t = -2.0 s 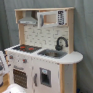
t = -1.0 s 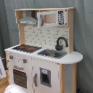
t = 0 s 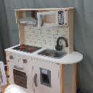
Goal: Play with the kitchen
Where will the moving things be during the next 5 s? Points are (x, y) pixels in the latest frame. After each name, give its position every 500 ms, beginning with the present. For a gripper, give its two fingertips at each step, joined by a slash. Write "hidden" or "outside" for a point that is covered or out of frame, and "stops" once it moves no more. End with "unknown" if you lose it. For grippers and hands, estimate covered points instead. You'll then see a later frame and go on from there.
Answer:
white toy oven door with window: (20, 79) (20, 79) (20, 79) (20, 79) (20, 79) (20, 79) (20, 79) (20, 79) (19, 79) (18, 80) (17, 80)
gripper: (7, 66)/(9, 75) (11, 67)/(12, 76) (16, 68)/(16, 76) (18, 67)/(18, 75) (19, 66)/(19, 74) (20, 66)/(21, 74) (21, 65)/(21, 73) (22, 67)/(22, 71) (21, 69)/(21, 69) (19, 70)/(19, 70) (17, 70)/(17, 70)

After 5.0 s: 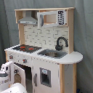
white toy oven door with window: (17, 80) (15, 81) (13, 81) (12, 81) (10, 82) (9, 82) stops
gripper: (17, 70)/(17, 70) (15, 71)/(15, 71) (13, 71)/(13, 71) (10, 72)/(10, 72) (8, 72)/(8, 72) (7, 71)/(7, 75) (6, 73)/(7, 81) (3, 70)/(4, 79) outside/(2, 76) outside/(1, 74) outside

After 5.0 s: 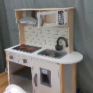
gripper: outside outside/(0, 72) outside/(2, 72) (1, 62)/(4, 71) (3, 61)/(5, 69) (4, 60)/(6, 68) (5, 62)/(7, 70) (8, 63)/(9, 71) (11, 63)/(11, 70) (12, 66)/(12, 73) (14, 69)/(13, 75)

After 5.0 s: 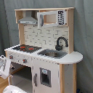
gripper: (14, 69)/(13, 75) (17, 69)/(16, 75) (21, 69)/(20, 74) (22, 69)/(21, 75) (22, 70)/(22, 75) (22, 70)/(22, 75) (21, 70)/(21, 75) (21, 71)/(22, 76) (21, 73)/(22, 78) (21, 76)/(21, 76) (19, 79)/(19, 79)

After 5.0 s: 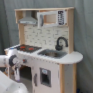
white toy oven door with window: (9, 82) (7, 82) (3, 81) (2, 81) stops
gripper: (19, 79)/(19, 79) (15, 80)/(15, 80) (7, 81)/(7, 81) (9, 79)/(9, 79) (10, 78)/(10, 78) (11, 75)/(10, 80) (12, 75)/(11, 80) (14, 73)/(15, 78) (16, 71)/(17, 75) (17, 67)/(18, 71) (16, 63)/(19, 67)

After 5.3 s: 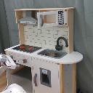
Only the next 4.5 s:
gripper: (16, 61)/(19, 65) (15, 59)/(19, 62) (12, 57)/(17, 61) (12, 58)/(17, 61) (13, 59)/(19, 62) (14, 60)/(21, 63) (14, 60)/(21, 61) (15, 59)/(22, 61) (19, 60)/(26, 61) (21, 60)/(28, 62)

